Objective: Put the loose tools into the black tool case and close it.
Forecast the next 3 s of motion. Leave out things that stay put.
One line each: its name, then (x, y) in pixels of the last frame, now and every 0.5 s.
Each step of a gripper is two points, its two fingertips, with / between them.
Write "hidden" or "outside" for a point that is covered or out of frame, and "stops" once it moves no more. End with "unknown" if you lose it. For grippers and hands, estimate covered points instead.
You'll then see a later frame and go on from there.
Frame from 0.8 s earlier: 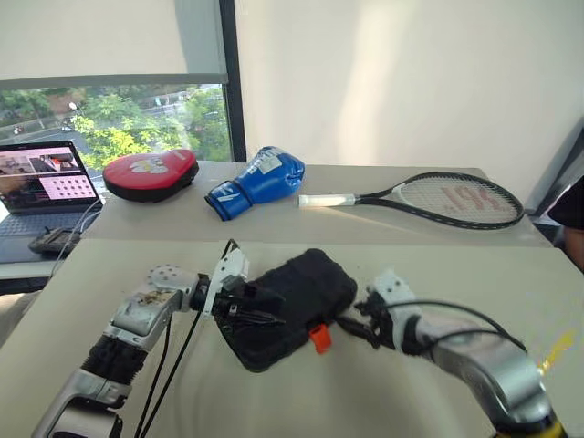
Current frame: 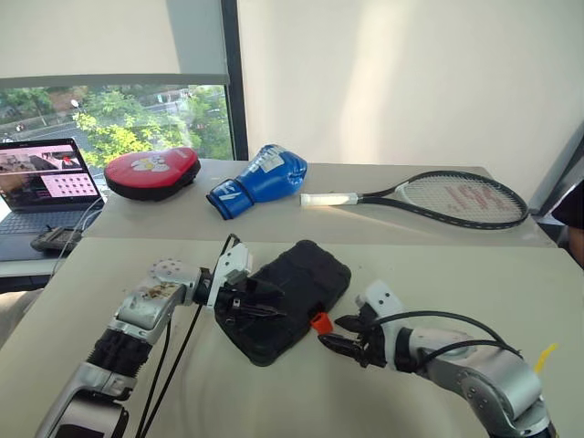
left gripper: (284, 293)/(287, 315) (285, 294)/(287, 315) (285, 296)/(287, 319) (285, 300)/(288, 324) (286, 298)/(289, 321) (268, 293)/(275, 316) (185, 318)/(209, 337)
right gripper: (334, 321)/(318, 337) (331, 322)/(315, 336) (327, 317)/(312, 332) (325, 312)/(314, 325) (329, 319)/(326, 322) (342, 328)/(333, 337) (433, 322)/(401, 349)

